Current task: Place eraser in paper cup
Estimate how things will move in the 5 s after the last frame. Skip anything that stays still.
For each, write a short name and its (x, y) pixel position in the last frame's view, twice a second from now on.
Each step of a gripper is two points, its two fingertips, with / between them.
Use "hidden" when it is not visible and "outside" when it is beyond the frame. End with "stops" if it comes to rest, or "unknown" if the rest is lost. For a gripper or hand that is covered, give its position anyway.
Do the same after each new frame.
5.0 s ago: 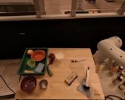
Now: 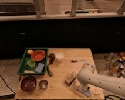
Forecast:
robot's right gripper: (85, 90)/(77, 77) (85, 90)/(76, 77) (85, 90)/(76, 77) (85, 90)/(75, 78) (84, 90)/(75, 78) (82, 88)/(72, 76) (80, 87)/(70, 75) (77, 85)/(68, 74) (74, 83)/(68, 76) (71, 79)/(70, 79) (72, 77)/(72, 77)

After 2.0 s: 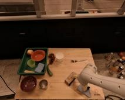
rectangular board eraser: (71, 78) (71, 78) (71, 78) (71, 78) (71, 78) (72, 78) (72, 77) (72, 76) (71, 74) (71, 72) (71, 71)
robot's right gripper: (84, 90)/(75, 78) (82, 88)/(72, 76) (80, 87)/(70, 75) (77, 85)/(68, 74) (74, 83)/(68, 76) (71, 79)/(70, 79) (72, 77)/(72, 77) (72, 75)/(71, 73) (73, 74)/(69, 70) (73, 74)/(68, 68) (70, 70)/(69, 68)

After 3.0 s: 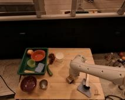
rectangular board eraser: (72, 77) (72, 76) (71, 74) (71, 72) (71, 71) (71, 69) (70, 67) (70, 65) (70, 64) (69, 62) (69, 60)
robot's right gripper: (72, 77)/(72, 77) (72, 75)/(71, 73) (73, 74)/(69, 70) (73, 74)/(68, 68) (70, 70)/(69, 68) (70, 68)/(68, 66) (70, 66)/(68, 65) (69, 64)/(68, 63) (69, 62)/(68, 62) (68, 61)/(67, 60) (68, 60)/(67, 59)

